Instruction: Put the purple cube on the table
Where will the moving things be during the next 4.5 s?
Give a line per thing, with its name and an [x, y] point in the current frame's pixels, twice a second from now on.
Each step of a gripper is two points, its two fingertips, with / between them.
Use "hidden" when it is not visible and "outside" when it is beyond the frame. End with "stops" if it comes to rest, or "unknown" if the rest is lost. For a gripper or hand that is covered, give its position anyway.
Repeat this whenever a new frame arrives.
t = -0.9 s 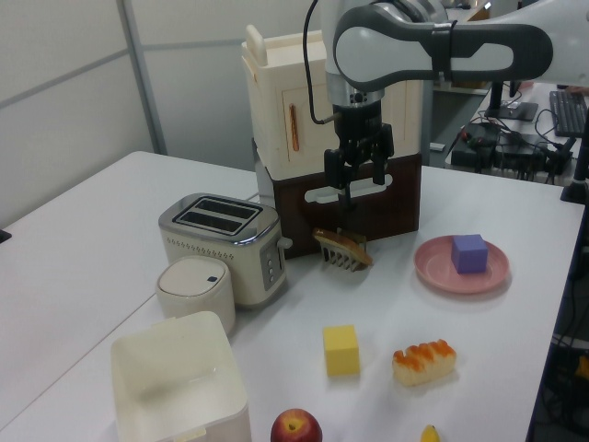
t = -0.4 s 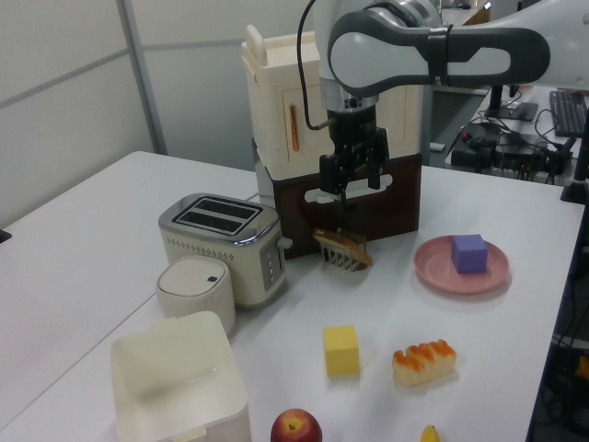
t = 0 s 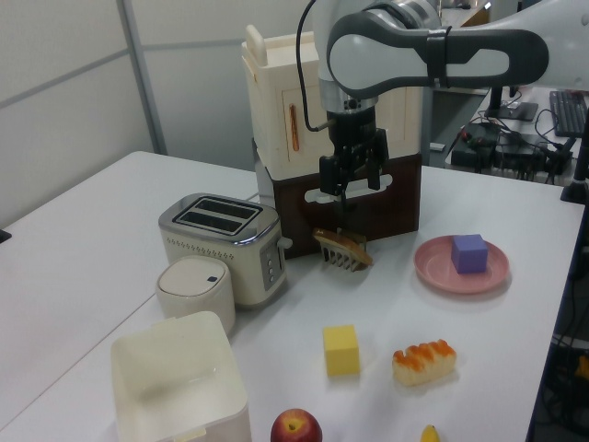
purple cube: [469, 253] [469, 253] [469, 253] [469, 253] [469, 253] [471, 254] [461, 238] [387, 277] [350, 309] [344, 317]
gripper: [373, 190]/[342, 211] [369, 198]/[339, 221] [411, 185]/[395, 208] [456, 197]/[453, 218] [474, 221]/[480, 244] [472, 238]/[478, 258] [465, 225]/[468, 238] [392, 247]/[388, 262] [357, 296]/[347, 320] [349, 271]/[326, 298]

